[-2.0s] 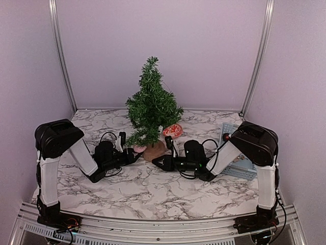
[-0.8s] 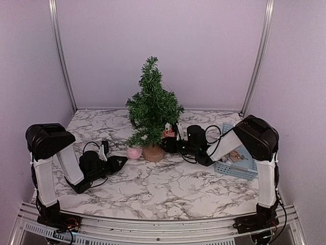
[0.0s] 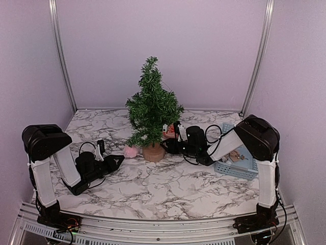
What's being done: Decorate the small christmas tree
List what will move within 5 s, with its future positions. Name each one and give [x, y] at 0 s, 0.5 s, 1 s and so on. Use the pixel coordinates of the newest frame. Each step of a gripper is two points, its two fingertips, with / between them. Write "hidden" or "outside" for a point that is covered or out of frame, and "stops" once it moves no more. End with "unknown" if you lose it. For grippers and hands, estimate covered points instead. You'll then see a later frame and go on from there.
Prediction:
pink pompom ornament: [131, 151] [130, 151] [124, 149] [124, 148] [124, 147] [125, 146] [126, 147] [125, 148] [125, 148] [127, 146] [124, 146]
dark red bauble: hidden hidden [227, 137] hidden [227, 137] [227, 137] [227, 137] [227, 137] [228, 134] [232, 125] [217, 126]
robot's left gripper: [121, 158]/[123, 157] [119, 153]/[122, 151] [115, 149]/[118, 148] [108, 144]/[113, 143] [105, 138]/[113, 138] [107, 137]/[115, 137] [108, 137]/[115, 137] [108, 136]/[116, 136] [109, 136]/[116, 136] [109, 133]/[116, 134] [118, 134]/[126, 144]
robot's right gripper: [162, 143]/[167, 143] [162, 144]/[165, 144] [160, 149]/[163, 150] [174, 140]/[178, 140] [221, 124]/[227, 125] [229, 138]/[236, 140] [226, 136]/[233, 137] [224, 136]/[231, 137] [224, 137]/[231, 138] [227, 126]/[234, 127] [216, 120]/[222, 119]

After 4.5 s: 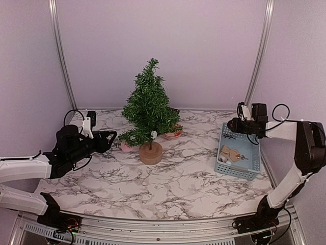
dark red bauble: [232, 125] [217, 126] [194, 143] [173, 168] [167, 170] [162, 172] [158, 173] [143, 159] [123, 140] [131, 139] [146, 124]
robot's left gripper: [109, 133]/[116, 133] [119, 135]/[128, 145] [146, 148]/[154, 170] [162, 155]/[167, 178] [166, 163]/[169, 184] [166, 166]/[167, 182] [163, 167]/[165, 180] [139, 152]/[145, 164] [123, 135]/[129, 146] [134, 136]/[138, 146] [149, 120]/[153, 130]
robot's right gripper: [227, 125]/[234, 126] [216, 120]/[222, 119] [191, 147]/[194, 143] [169, 173]/[172, 169] [164, 174]/[168, 171] [163, 174]/[166, 172] [161, 175]/[166, 171] [172, 151]/[175, 143] [162, 143]/[164, 136] [166, 125]/[168, 118] [168, 127]/[168, 119]

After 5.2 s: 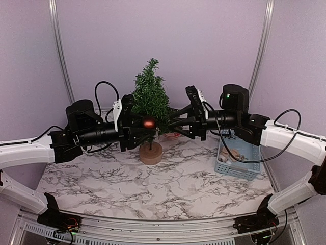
dark red bauble: [149, 124] [150, 121] [151, 118] [150, 116] [150, 109] [151, 105] stops
robot's left gripper: [151, 120]/[155, 131] [153, 115]/[158, 126] [153, 115]/[157, 125] [152, 114]/[157, 124] [150, 106]/[157, 115] [150, 102]/[158, 110] [148, 102]/[157, 110] [148, 101]/[157, 110] [150, 103]/[158, 111] stops
robot's right gripper: [169, 127]/[169, 119] [161, 130]/[161, 123] [161, 128]/[161, 123] [162, 125]/[162, 125] [164, 114]/[164, 114] [165, 107]/[165, 106] [165, 107]/[165, 106] [163, 111]/[164, 111] [169, 108]/[172, 102] [166, 111]/[169, 107] [164, 106]/[165, 105]

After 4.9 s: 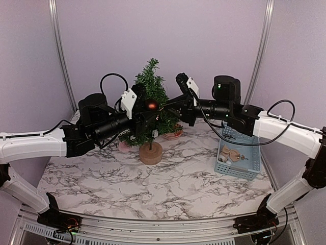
dark red bauble: [151, 106] [151, 106] [154, 108] [151, 105] [151, 106] [151, 107] [149, 107] [146, 111] [159, 128] [157, 128] [156, 128]
robot's left gripper: [150, 103]/[159, 112] [150, 103]/[159, 112] [152, 104]/[161, 114] [149, 102]/[158, 111] [148, 103]/[157, 112] [148, 104]/[157, 113] [145, 105]/[154, 113] [144, 108]/[153, 116] [136, 108]/[151, 123] [113, 121]/[129, 129] [109, 140]/[120, 143]
robot's right gripper: [165, 108]/[167, 104] [164, 107]/[164, 107] [167, 105]/[167, 105] [165, 110]/[165, 110] [164, 105]/[164, 105] [162, 111]/[162, 111] [161, 112]/[162, 111] [165, 109]/[168, 104] [176, 111]/[181, 104] [195, 125]/[200, 123] [180, 136]/[183, 137]

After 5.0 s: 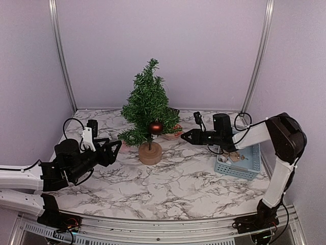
small green Christmas tree with wooden base: [149, 114] [149, 114] [149, 114] [148, 115] [145, 115] [146, 116] [146, 116] [146, 117] [147, 119] [150, 121] [150, 121]
dark red bauble: [156, 128] [156, 128] [156, 128] [150, 128] [125, 128] [121, 125] [121, 125] [119, 122] stops
robot's left gripper: [109, 140]/[121, 142] [107, 142]/[118, 143] [107, 143]/[117, 143] [105, 146]/[112, 145] [103, 146]/[110, 144] [116, 152]/[123, 151] [127, 151]/[132, 150] [134, 150]/[137, 149] [139, 149]/[141, 149] [140, 152]/[144, 151] [122, 149]/[129, 147]
robot's right gripper: [181, 137]/[185, 137] [166, 140]/[169, 141] [160, 145]/[163, 146] [160, 149]/[161, 150] [154, 159]/[155, 159] [162, 152]/[163, 153] [159, 145]/[161, 145] [156, 148]/[158, 148] [158, 155]/[160, 156] [162, 158]/[164, 159] [180, 148]/[182, 148]

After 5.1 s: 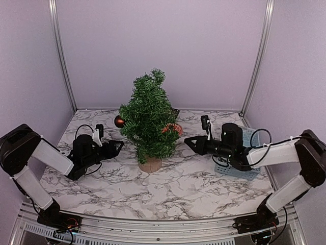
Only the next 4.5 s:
white cotton sprig ornament: [224, 159] [224, 159] [224, 159] [224, 159] [225, 156] [226, 149] [204, 143] [169, 151] [154, 146] [152, 145]
robot's left gripper: [115, 145]/[123, 143] [87, 133]/[101, 128] [95, 135]/[109, 131] [97, 135]/[111, 132] [97, 134]/[111, 131] [98, 133]/[112, 130] [98, 133]/[111, 129] stops
robot's right gripper: [185, 140]/[188, 140] [217, 123]/[226, 123] [229, 141]/[235, 142] [224, 154]/[228, 155] [224, 161]/[228, 161] [229, 143]/[229, 143] [205, 137]/[205, 137] [168, 143]/[168, 143] [155, 143]/[155, 143] [155, 140]/[155, 140]

